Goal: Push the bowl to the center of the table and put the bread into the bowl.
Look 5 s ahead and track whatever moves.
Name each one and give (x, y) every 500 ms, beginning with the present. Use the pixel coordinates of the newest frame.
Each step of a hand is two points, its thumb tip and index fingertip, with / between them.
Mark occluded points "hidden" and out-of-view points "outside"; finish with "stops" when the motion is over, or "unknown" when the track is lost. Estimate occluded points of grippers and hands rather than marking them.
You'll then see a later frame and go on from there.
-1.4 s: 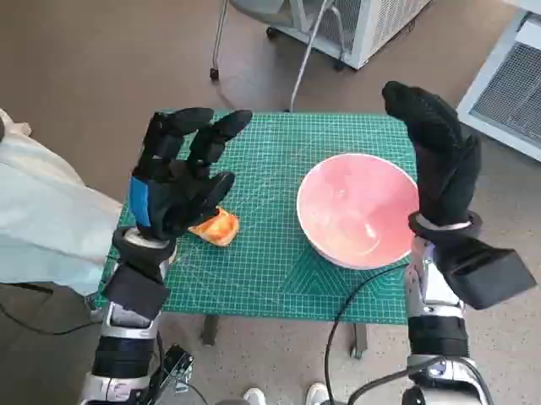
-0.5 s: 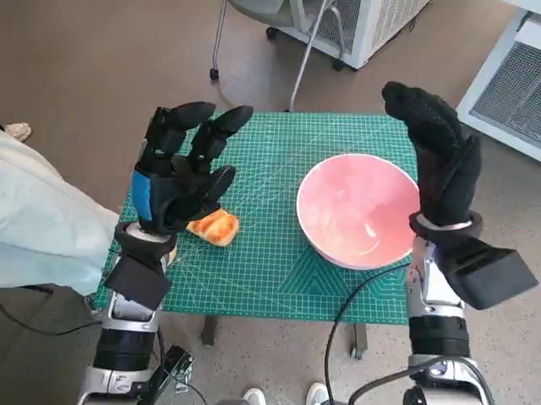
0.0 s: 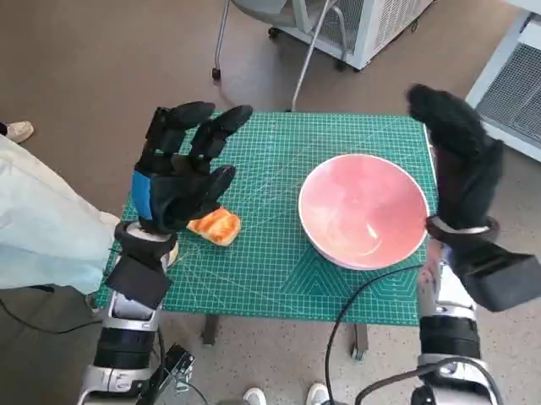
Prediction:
pink bowl: (361, 211) (361, 211) (361, 211) (357, 208) (336, 203) (312, 198) (292, 192) stops
hand on the left: (233, 169)/(250, 108) (231, 167)/(242, 105) (228, 165)/(235, 102) (221, 165)/(226, 98) (208, 167)/(211, 100) (195, 171)/(197, 106) (186, 175)/(186, 111) (182, 190)/(184, 125) (181, 209)/(186, 137) (194, 224)/(212, 151) (196, 235)/(220, 176)
hand on the right: (499, 142)/(413, 89) (502, 162)/(437, 124) (504, 183)/(460, 159) (488, 183)/(451, 165) (461, 170)/(422, 153) (439, 156)/(401, 141) (421, 142)/(382, 129) (422, 115)/(379, 100) (432, 114)/(363, 79) (428, 151)/(347, 101) (432, 153)/(350, 103)

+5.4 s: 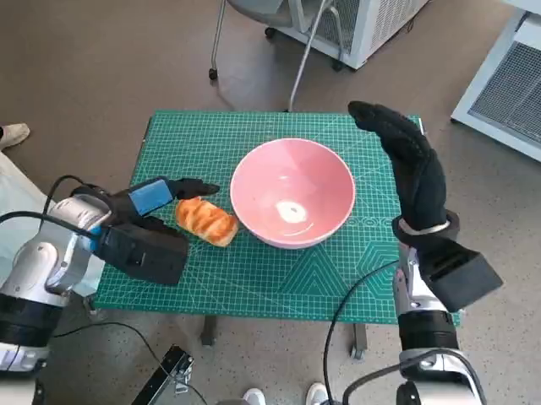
oblong bread roll: (208, 220) (208, 220) (207, 213) (210, 211) (204, 210) (187, 170) (194, 107) (265, 152) (310, 183) (308, 196) (289, 187)
hand on the left: (188, 236)/(219, 188) (184, 237)/(216, 197) (193, 230)/(226, 194) (203, 224)/(234, 196) (197, 224)/(227, 203) (180, 188)/(209, 160) (186, 132)/(211, 87) (254, 171)/(287, 140) (297, 198)/(334, 175) (299, 202)/(336, 174) (292, 186)/(336, 152)
hand on the right: (434, 152)/(353, 105) (437, 150)/(356, 104) (435, 153)/(355, 108) (436, 157)/(356, 112) (440, 162)/(361, 115) (443, 163)/(363, 115) (445, 161)/(365, 114) (447, 164)/(367, 116) (451, 168)/(372, 120) (457, 171)/(378, 123) (455, 170)/(376, 121)

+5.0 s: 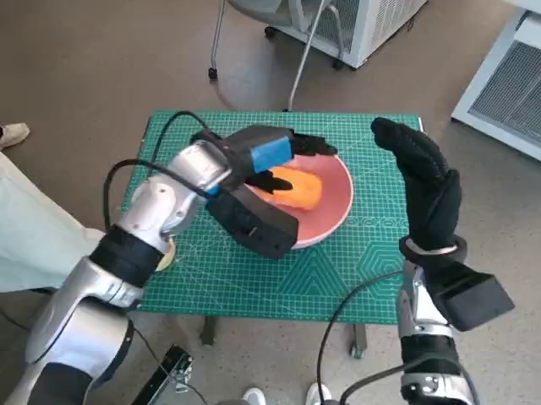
round bread bun: (154, 246) (154, 246) (154, 246) (154, 246) (154, 246) (154, 246) (154, 246) (154, 246) (149, 244) (148, 227) (161, 186)
hand on the left: (292, 186)/(336, 152) (252, 180)/(300, 137) (166, 202)/(214, 143) (109, 232)/(156, 160) (112, 259)/(156, 186) (127, 273)/(166, 204) (141, 275)/(179, 213) (150, 274)/(184, 220) (148, 265)/(178, 229) (149, 247)/(176, 219) (163, 210)/(189, 175)
hand on the right: (455, 170)/(376, 121) (449, 170)/(370, 123) (441, 169)/(363, 123) (437, 168)/(358, 123) (438, 166)/(356, 122) (440, 164)/(356, 121) (446, 164)/(362, 121) (449, 164)/(366, 120) (454, 165)/(370, 119) stops

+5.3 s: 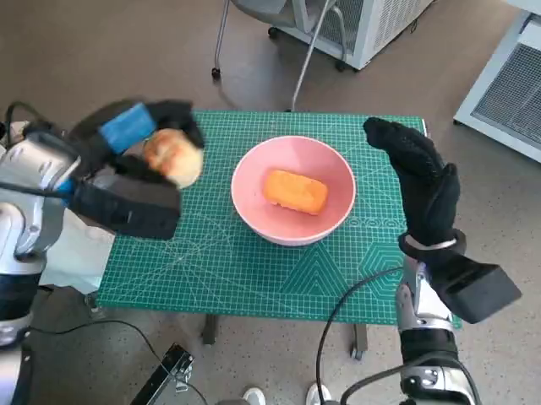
round bread bun: (172, 158) (229, 149) (272, 173) (277, 191) (277, 185) (278, 194) (283, 212) (286, 219) stops
hand on the left: (173, 184)/(201, 145) (228, 180)/(259, 139) (266, 200)/(301, 169) (269, 213)/(305, 187) (269, 207)/(312, 172) (275, 198)/(318, 153) (277, 187)/(313, 130) (267, 178)/(292, 116) (252, 172)/(268, 104) (239, 166)/(252, 90) (236, 165)/(246, 88)
hand on the right: (452, 165)/(369, 121) (453, 165)/(370, 121) (456, 166)/(372, 121) (465, 167)/(381, 119) (463, 166)/(380, 117) (458, 161)/(375, 114) (463, 151)/(376, 104) (470, 143)/(380, 94) (474, 131)/(383, 81) (475, 114)/(381, 65) (473, 109)/(380, 62)

